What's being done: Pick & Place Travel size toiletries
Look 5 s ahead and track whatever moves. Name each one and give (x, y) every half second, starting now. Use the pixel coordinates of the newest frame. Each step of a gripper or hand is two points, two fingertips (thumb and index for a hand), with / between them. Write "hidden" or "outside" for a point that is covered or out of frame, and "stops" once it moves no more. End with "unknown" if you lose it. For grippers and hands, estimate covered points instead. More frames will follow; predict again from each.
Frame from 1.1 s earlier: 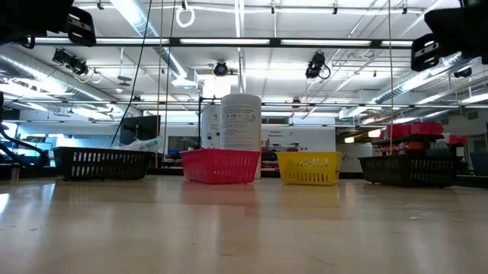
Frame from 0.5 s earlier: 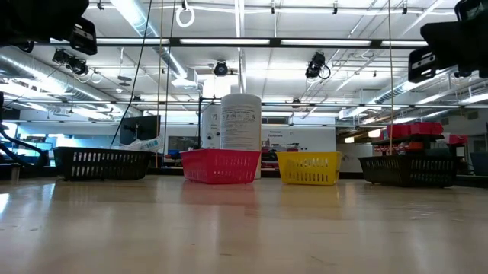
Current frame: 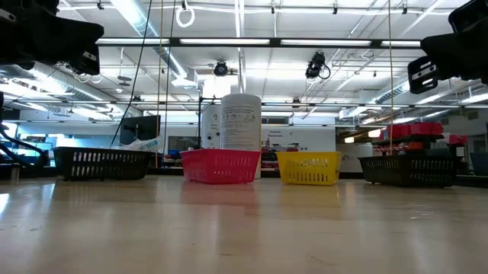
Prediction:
robot's left gripper: (103, 31)/(102, 30) (103, 41)/(101, 40) stops

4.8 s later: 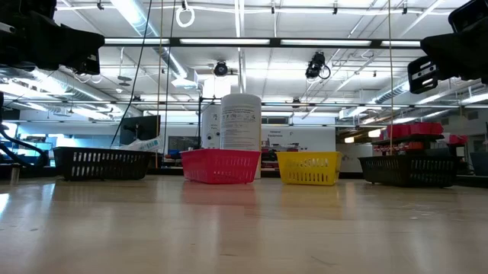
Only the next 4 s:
human hand: outside (471, 154)/(474, 158) (477, 155)/(480, 158) (463, 162)/(467, 169) (469, 167)/(475, 171) (469, 167)/(475, 171) (469, 167)/(475, 170) (474, 167)/(480, 170) outside

